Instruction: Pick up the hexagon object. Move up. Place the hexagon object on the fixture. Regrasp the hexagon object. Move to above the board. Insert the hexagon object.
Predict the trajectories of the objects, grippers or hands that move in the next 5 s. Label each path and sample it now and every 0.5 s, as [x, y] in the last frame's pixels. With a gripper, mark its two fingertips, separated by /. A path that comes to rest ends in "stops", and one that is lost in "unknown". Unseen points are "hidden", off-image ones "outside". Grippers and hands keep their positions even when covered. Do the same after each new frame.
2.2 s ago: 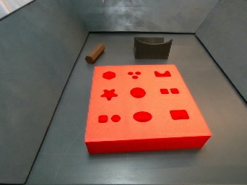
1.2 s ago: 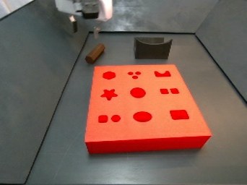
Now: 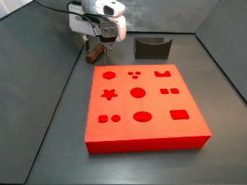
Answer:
brown hexagonal peg: [95, 53] [95, 53] [95, 53] [96, 49] [94, 38] [95, 27] [98, 17] [101, 6] [109, 2] [119, 2] [128, 2]
gripper: [108, 56]/[89, 51] [104, 53]/[95, 51] [105, 54]/[96, 52] [105, 50]/[97, 49] [104, 40]/[95, 38] [104, 27]/[94, 25] [102, 10]/[92, 9] [107, 4]/[96, 3] [117, 4]/[106, 3] [126, 4]/[114, 3] [135, 3]/[124, 3]

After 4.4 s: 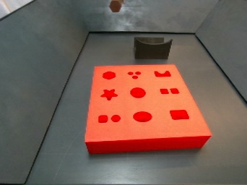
brown hexagonal peg: [117, 2] [126, 2] [137, 0] [147, 0] [154, 4] [154, 20] [153, 38] [153, 41] stops
gripper: [124, 4]/[113, 3] [133, 3]/[121, 3] [143, 2]/[132, 2] [153, 2]/[142, 2] [160, 7]/[148, 7] [157, 28]/[147, 28] [156, 45]/[147, 45] [163, 46]/[141, 46] [166, 32]/[143, 32] [170, 18]/[145, 16] [176, 2]/outside

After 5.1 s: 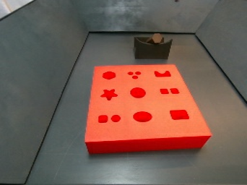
gripper: [177, 2]/outside [176, 2]/outside [175, 1]/outside outside outside outside [168, 5]/[142, 4] [165, 24]/[141, 24] [163, 36]/[140, 36] [163, 41]/[141, 42] [159, 37]/[149, 37]

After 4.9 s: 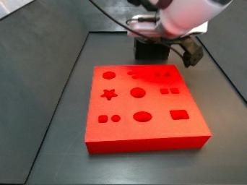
brown hexagonal peg: hidden hidden [163, 7] hidden hidden hidden hidden hidden [117, 0] [114, 9] [110, 26]
gripper: [158, 40]/[148, 40] [164, 24]/[153, 24] [171, 5]/[158, 4] outside outside outside outside outside outside outside [122, 24]/[104, 21]

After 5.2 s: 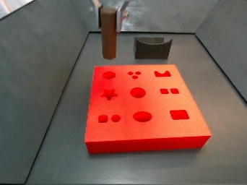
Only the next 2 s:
brown hexagonal peg: [109, 33] [108, 47] [108, 60] [113, 66] [114, 71]
gripper: [120, 31]/[102, 29] [117, 47]/[101, 44] [117, 57]/[102, 53] [123, 64]/[109, 61] [122, 69]/[109, 66]

